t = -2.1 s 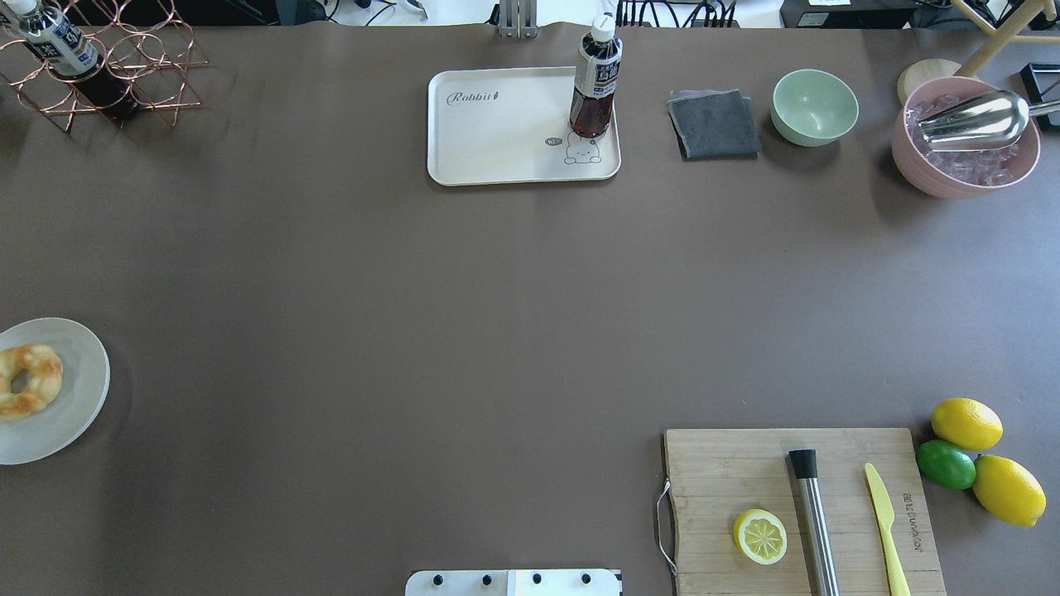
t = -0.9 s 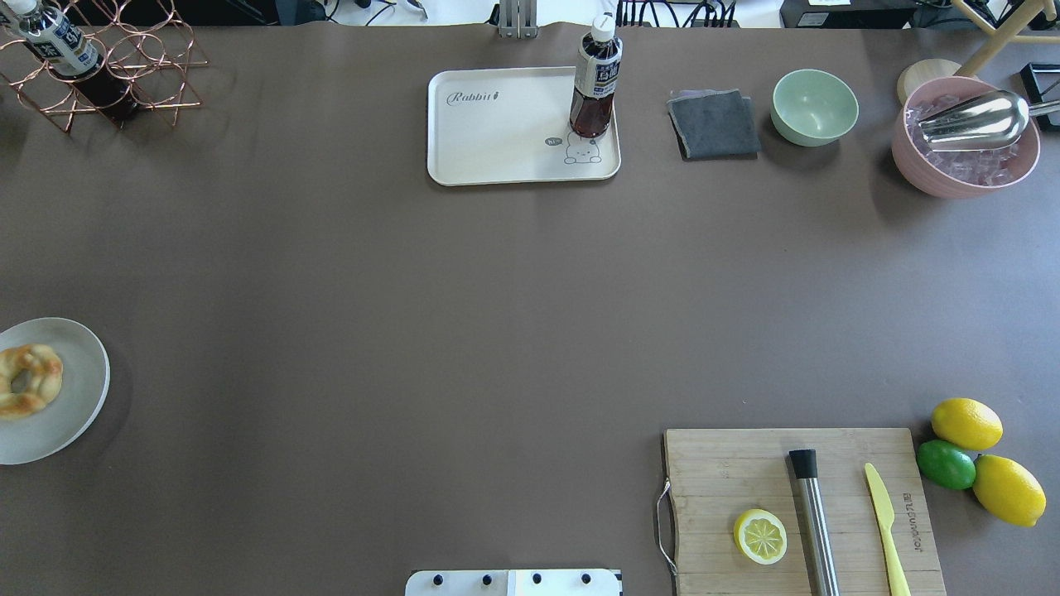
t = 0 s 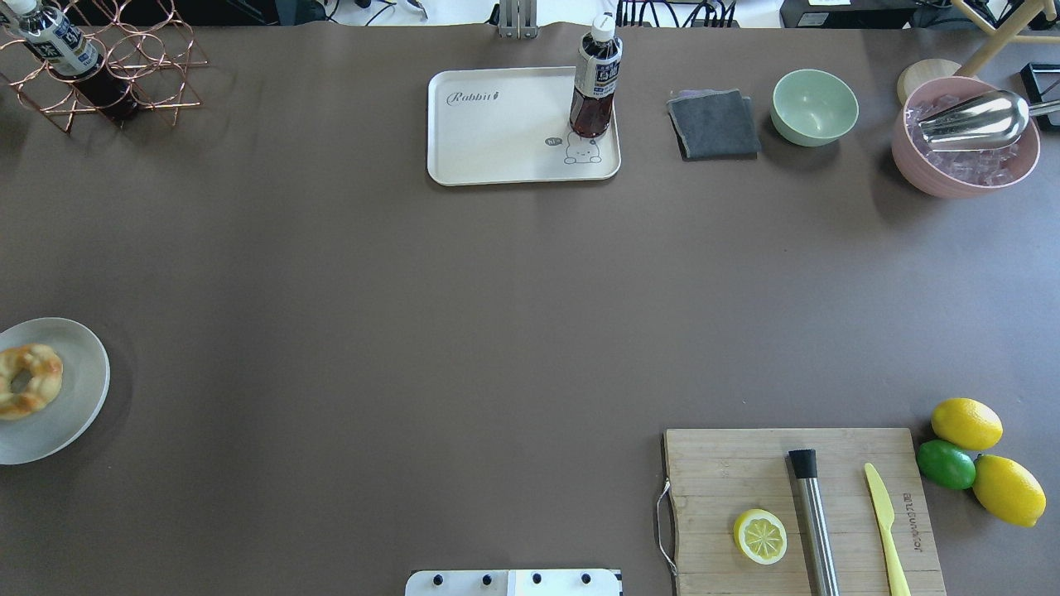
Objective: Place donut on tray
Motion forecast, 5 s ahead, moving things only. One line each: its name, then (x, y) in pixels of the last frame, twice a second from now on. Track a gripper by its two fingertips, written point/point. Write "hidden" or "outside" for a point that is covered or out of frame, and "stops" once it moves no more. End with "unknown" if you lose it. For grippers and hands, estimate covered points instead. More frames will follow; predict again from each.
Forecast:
white round plate: (35, 391) (35, 391) (35, 391) (35, 391) (37, 387) (51, 374) (134, 276) (235, 167) (342, 138) (418, 133) (459, 112)
golden glazed donut: (20, 381) (20, 381) (20, 381) (20, 381) (22, 378) (41, 365) (121, 271) (217, 163) (321, 134) (395, 130) (436, 110)
robot's left gripper: outside outside outside outside outside outside (67, 289)/(67, 289) (164, 174)/(165, 174) (271, 138)/(272, 138) (349, 140)/(350, 140) (392, 119)/(393, 119)

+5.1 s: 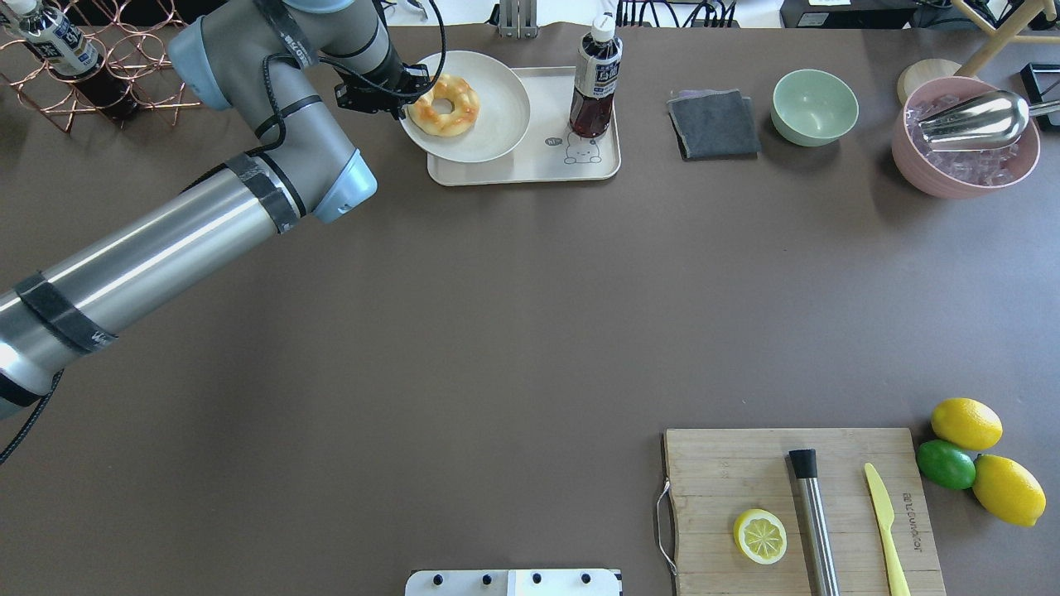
white round plate: (465, 108) (486, 111) (491, 110) (487, 118) stops
golden glazed donut: (442, 106) (465, 109) (472, 110) (469, 119) stops
robot's left gripper: (399, 116)/(400, 116) (424, 120)/(424, 120) (429, 118)/(433, 117) (385, 126)/(436, 114) (303, 166)/(370, 155) (117, 196)/(196, 196) outside outside outside outside outside

